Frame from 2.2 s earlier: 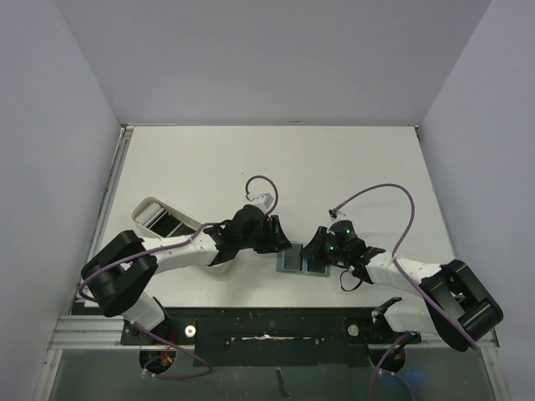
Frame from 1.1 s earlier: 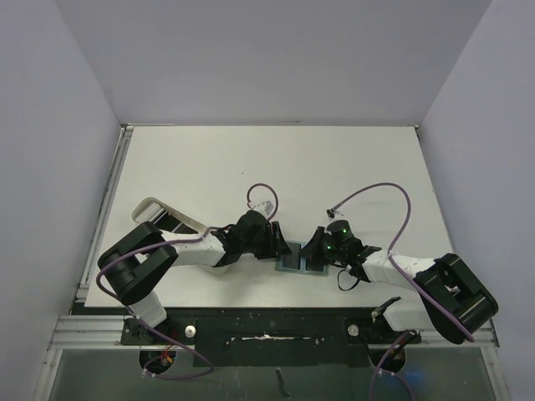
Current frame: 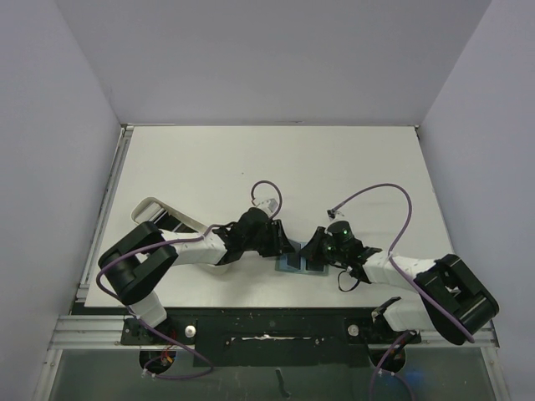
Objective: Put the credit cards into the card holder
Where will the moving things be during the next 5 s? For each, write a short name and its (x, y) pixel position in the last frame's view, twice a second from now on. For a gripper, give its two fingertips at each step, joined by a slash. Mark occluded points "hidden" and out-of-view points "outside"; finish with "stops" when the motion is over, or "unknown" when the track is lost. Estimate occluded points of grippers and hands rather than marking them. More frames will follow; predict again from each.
robot's left gripper: (289, 252)/(294, 251) (294, 249)/(299, 249) (302, 249)/(306, 248) (305, 251)/(310, 251) (306, 251)/(309, 251) (305, 252)/(309, 252) (306, 251)/(310, 251) (301, 250)/(305, 250) (293, 249)/(298, 249) (289, 246)/(294, 246) (287, 253)/(291, 253)
robot's right gripper: (300, 253)/(301, 253) (305, 252)/(308, 253) (310, 256)/(311, 257) (319, 255)/(322, 256) (313, 252)/(321, 254) (303, 258)/(310, 260) (310, 260)/(315, 261) (314, 261)/(321, 262) (311, 257)/(321, 259) (308, 255)/(322, 259) (305, 253)/(322, 258)

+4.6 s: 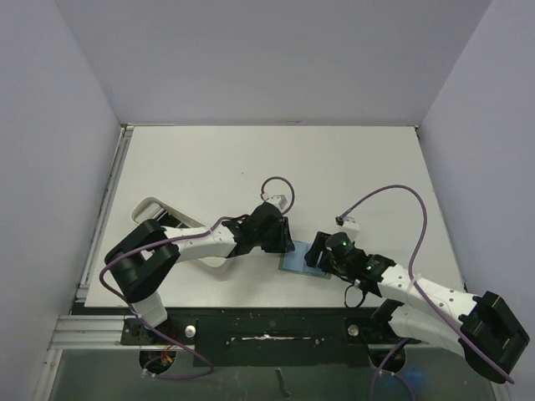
robot's left gripper: (289, 248)/(293, 248) (287, 253)/(292, 253) (289, 253)/(293, 253) (278, 241)/(284, 241) (200, 199)/(211, 200) (157, 214)/(169, 217) (151, 215)/(164, 220) (146, 215)/(155, 218) (151, 215)/(152, 216) (159, 213)/(159, 213) (168, 200)/(168, 200)
robot's right gripper: (307, 256)/(323, 260) (306, 250)/(321, 256) (302, 250)/(315, 256) (294, 246)/(305, 250) (285, 244)/(298, 246) (297, 241)/(310, 241) (304, 242)/(318, 243) (307, 241)/(321, 242) (307, 241)/(321, 242) (309, 243)/(323, 244) (312, 248)/(328, 250)

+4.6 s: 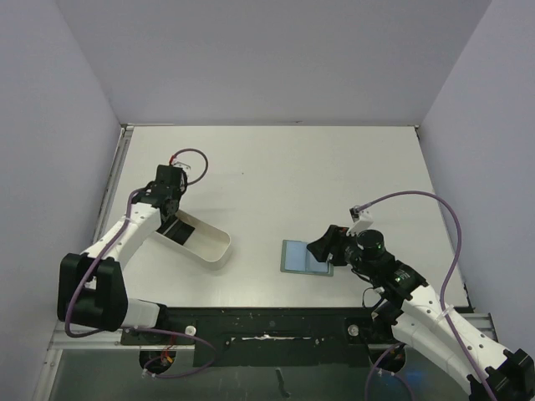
black credit card: hidden hidden (235, 211) (271, 227) (293, 242) (299, 252) (303, 256) (305, 256) (308, 256) (312, 256) (313, 256)
robot's left gripper: (160, 210)/(160, 210) (177, 198)/(177, 198) (228, 207)/(228, 207) (272, 228)/(272, 228) (289, 240)/(289, 240) (296, 249)/(296, 249) (300, 252)/(300, 252) (300, 252)/(300, 252) (306, 254)/(306, 254) stops
robot's right gripper: (309, 245)/(324, 246) (314, 248)/(329, 250) (321, 248)/(328, 249) (323, 252)/(330, 253) (326, 255)/(330, 256) (326, 257)/(330, 257) (326, 257)/(330, 258) (326, 257)/(330, 258) (326, 258)/(329, 259) (326, 259)/(330, 260) (331, 256)/(336, 258)

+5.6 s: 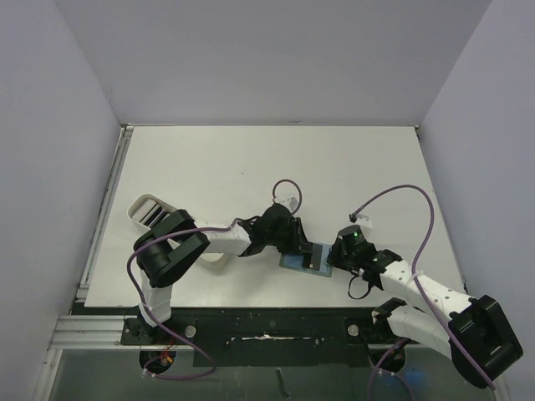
robot's left gripper: (307, 251)/(312, 250) (308, 250)/(313, 250) (308, 250)/(311, 250) (309, 249)/(309, 249) (309, 248)/(310, 247) (307, 247)/(311, 246) (305, 249)/(311, 248) (312, 252)/(317, 251) (312, 254)/(319, 254) (283, 230)/(303, 233) (216, 198)/(234, 203)
robot's right gripper: (329, 257)/(332, 258) (332, 258)/(334, 258) (337, 261)/(339, 261) (336, 261)/(337, 262) (335, 260)/(336, 261) (335, 260)/(336, 261) (334, 261)/(336, 262) (334, 261)/(336, 262) (335, 260)/(339, 262) (334, 244)/(346, 248) (332, 242)/(344, 246)

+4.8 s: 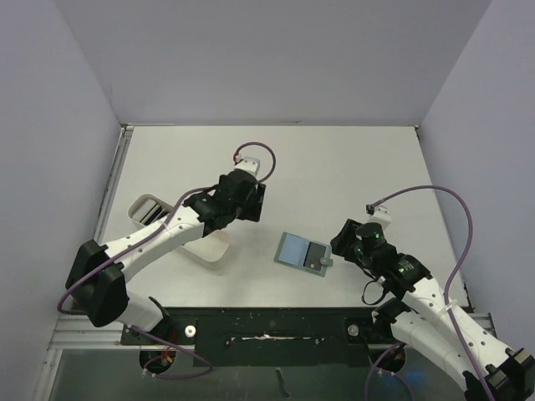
black credit card: hidden hidden hidden hidden hidden hidden hidden hidden hidden (246, 217) (268, 227)
robot's left gripper: (236, 203)/(255, 208) (169, 201)/(186, 205) (148, 203)/(162, 210) (147, 206)/(162, 215) (143, 204)/(153, 211) (147, 206)/(151, 209) (149, 206)/(149, 206) (158, 200)/(158, 200) (188, 185)/(188, 185) (237, 207)/(237, 207) (264, 220)/(264, 220)
robot's right gripper: (333, 242)/(345, 246) (331, 242)/(342, 245) (330, 241)/(342, 244) (331, 240)/(343, 243) (333, 240)/(345, 243) (334, 240)/(345, 243) (334, 240)/(345, 243) (333, 241)/(345, 243) (320, 238)/(330, 240) (300, 224)/(306, 226) (286, 216)/(292, 219)

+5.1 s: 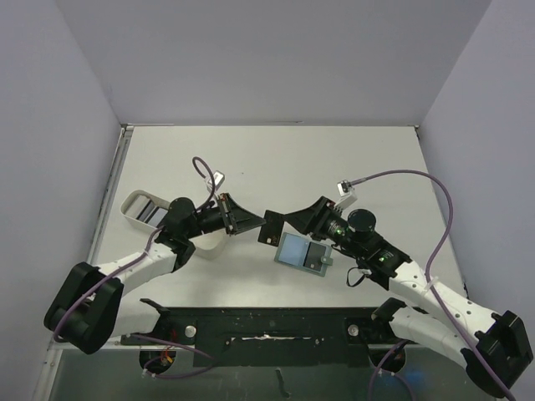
black credit card: (271, 228) (275, 231) (287, 235) (305, 240) (311, 246) (314, 253) stops
robot's left gripper: (265, 221)/(265, 221) (266, 225)/(267, 224) (259, 232)/(264, 230) (267, 239)/(273, 240) (275, 252)/(278, 252) (282, 262)/(285, 262) (284, 264)/(287, 265) (285, 258)/(286, 258) stops
robot's right gripper: (285, 216)/(292, 218) (283, 217)/(283, 217) (296, 225)/(296, 225) (313, 228)/(313, 228) (318, 232)/(318, 232) (320, 240)/(320, 240) stops

